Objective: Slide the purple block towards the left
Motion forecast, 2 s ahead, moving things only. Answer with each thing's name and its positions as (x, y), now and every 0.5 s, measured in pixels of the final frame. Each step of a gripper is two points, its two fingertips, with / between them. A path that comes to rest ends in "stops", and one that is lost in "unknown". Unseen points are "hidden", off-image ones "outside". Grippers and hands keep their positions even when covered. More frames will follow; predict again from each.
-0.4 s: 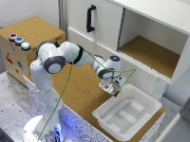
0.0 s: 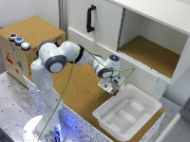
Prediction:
gripper: (113, 88)/(113, 88) (110, 86)/(110, 86) (107, 83)/(107, 83) (104, 80)/(104, 80) (101, 77)/(101, 77)

